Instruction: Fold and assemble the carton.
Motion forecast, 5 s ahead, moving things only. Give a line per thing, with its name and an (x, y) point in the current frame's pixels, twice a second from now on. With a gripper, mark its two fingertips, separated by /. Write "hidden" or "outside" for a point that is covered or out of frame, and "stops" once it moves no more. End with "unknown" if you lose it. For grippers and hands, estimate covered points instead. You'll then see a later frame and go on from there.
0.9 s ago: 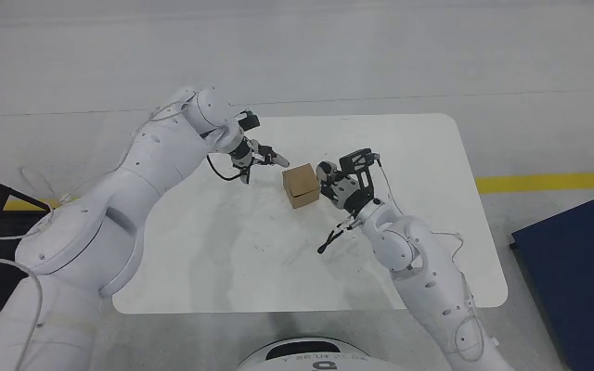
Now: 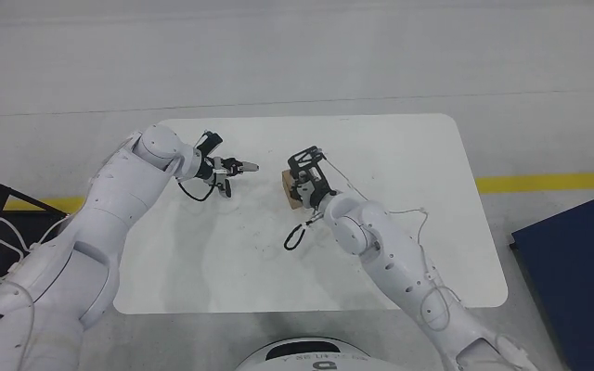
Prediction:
small brown cardboard box: (302, 185) (302, 185) (302, 185) (300, 183) (299, 180) (299, 180) (302, 184) (310, 195) (316, 203) stops
robot's left gripper: (230, 191)/(259, 166) (230, 191)/(259, 167) (230, 191)/(259, 166) (233, 180)/(266, 157) (242, 137)/(285, 115) (271, 137)/(318, 129) (287, 161)/(332, 150) (289, 171)/(330, 156) (301, 176)/(339, 160) (286, 154)/(316, 136) (286, 154)/(316, 136)
robot's right gripper: (288, 177)/(288, 177) (295, 169)/(295, 169) (293, 178)/(293, 178) (302, 196)/(302, 195) (327, 197)/(327, 196) (345, 204)/(345, 204) (350, 207)/(350, 207) (353, 208)/(354, 208) (350, 209)/(351, 209) (328, 190)/(329, 189) (320, 190)/(320, 190)

